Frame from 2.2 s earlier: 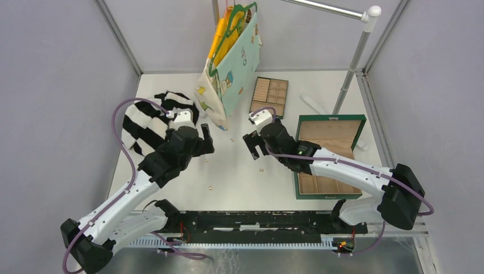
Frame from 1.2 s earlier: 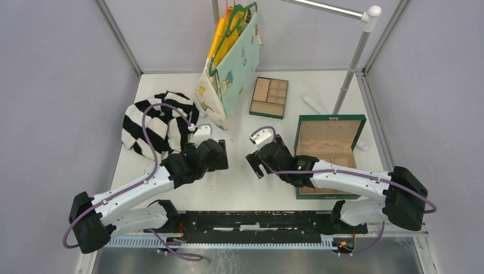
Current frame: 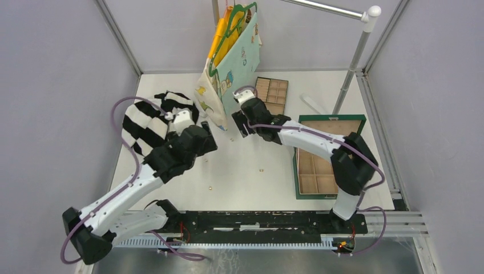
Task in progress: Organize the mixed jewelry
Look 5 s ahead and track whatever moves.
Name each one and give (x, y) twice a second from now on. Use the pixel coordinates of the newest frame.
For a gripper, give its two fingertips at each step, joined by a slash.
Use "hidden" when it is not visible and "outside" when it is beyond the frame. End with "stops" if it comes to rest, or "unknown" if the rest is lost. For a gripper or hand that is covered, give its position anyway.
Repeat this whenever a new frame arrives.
small green jewelry tray with tan compartments: (269, 98) (269, 98) (269, 98) (271, 106) (264, 126) stops
robot's left gripper: (190, 145)/(212, 138) (179, 150)/(201, 141) (182, 155)/(203, 147) stops
robot's right gripper: (244, 126)/(258, 118) (252, 110)/(262, 104) (257, 115)/(265, 110) (259, 124)/(262, 122) (243, 142)/(244, 141) (242, 131)/(242, 131) (239, 123)/(245, 124) (250, 124)/(257, 123) (258, 130)/(263, 129) (259, 136)/(264, 135) (261, 136)/(262, 136)

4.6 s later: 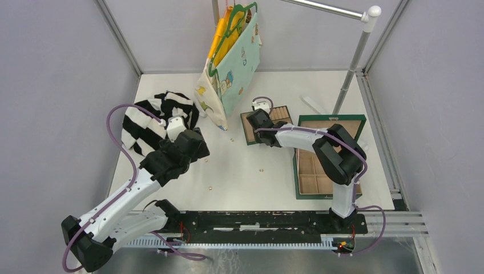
robot's left gripper: (182, 153)/(203, 146) (182, 154)/(204, 146) (182, 154)/(204, 147) (182, 155)/(204, 147) (183, 157)/(204, 150) (170, 157)/(188, 144) stops
robot's right gripper: (259, 136)/(265, 135) (260, 135)/(260, 135) (250, 132)/(250, 132) (250, 139)/(256, 140) (240, 142)/(249, 138) (222, 139)/(227, 136) (226, 142)/(230, 139) (228, 143)/(233, 140) (229, 141)/(233, 139) stops

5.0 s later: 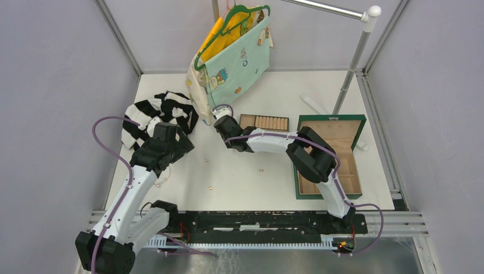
robot's left gripper: (171, 158)/(189, 145) (171, 158)/(189, 145) (171, 158)/(189, 145) (171, 158)/(189, 145) (171, 158)/(189, 145) (171, 158)/(189, 145) (172, 157)/(190, 145) (173, 156)/(192, 144) (178, 155)/(197, 145) stops
robot's right gripper: (230, 138)/(231, 138) (231, 138)/(232, 138) (230, 139)/(231, 138) (231, 139)/(231, 138) (231, 140)/(232, 139) (233, 139)/(233, 139) (237, 137)/(237, 137) (234, 148)/(234, 148) (240, 152)/(240, 152) (224, 121)/(224, 121) (254, 124)/(254, 124)

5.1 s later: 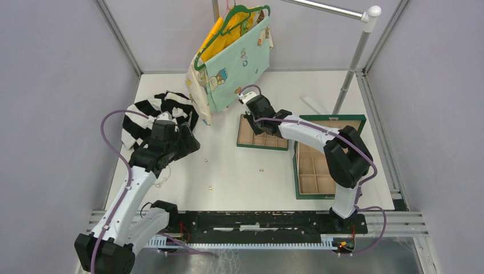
robot's left gripper: (179, 153)/(198, 144) (176, 154)/(196, 145) (179, 154)/(198, 145) (186, 159)/(206, 152) (193, 162)/(213, 156) stops
robot's right gripper: (256, 126)/(256, 126) (257, 130)/(257, 130) (257, 131)/(259, 129) (253, 149)/(256, 146) (259, 169)/(264, 166) (259, 170)/(262, 168) (258, 167)/(259, 167) (256, 163)/(259, 161) (251, 156)/(255, 155) (249, 152)/(253, 151) (252, 151)/(254, 150)

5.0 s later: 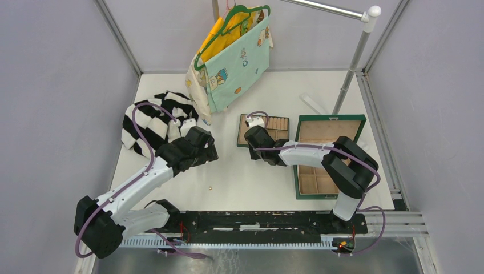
robot's left gripper: (192, 160)/(213, 154) (192, 160)/(213, 154) (192, 160)/(213, 154) (188, 158)/(209, 152) (188, 158)/(210, 151) (187, 157)/(208, 150) (186, 158)/(208, 152) (187, 159)/(208, 153) (177, 159)/(196, 148) (163, 158)/(178, 142) (163, 159)/(179, 143)
robot's right gripper: (252, 151)/(254, 150) (251, 152)/(253, 151) (252, 152)/(252, 152) (253, 142)/(253, 142) (240, 139)/(240, 139) (247, 126)/(247, 126) (262, 129)/(262, 129) (261, 129)/(263, 128) (234, 139)/(238, 136) (210, 158)/(215, 153) (200, 159)/(205, 153)

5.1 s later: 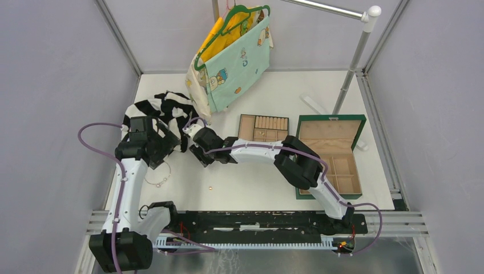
robot's left gripper: (163, 159)/(179, 143) (164, 161)/(180, 145) (166, 162)/(181, 146) (169, 160)/(185, 146) (194, 163)/(210, 159) (204, 156)/(213, 154) (206, 159)/(212, 157) (209, 160)/(209, 160) (211, 162)/(211, 162) (246, 148)/(246, 148) (268, 142)/(268, 142)
robot's right gripper: (201, 160)/(206, 155) (205, 159)/(205, 158) (213, 156)/(213, 156) (242, 140)/(242, 140) (253, 147)/(256, 145) (258, 143)/(262, 141) (259, 143)/(263, 141) (259, 144)/(263, 142) (261, 143)/(264, 141) (289, 125)/(293, 124) (302, 125)/(306, 125)

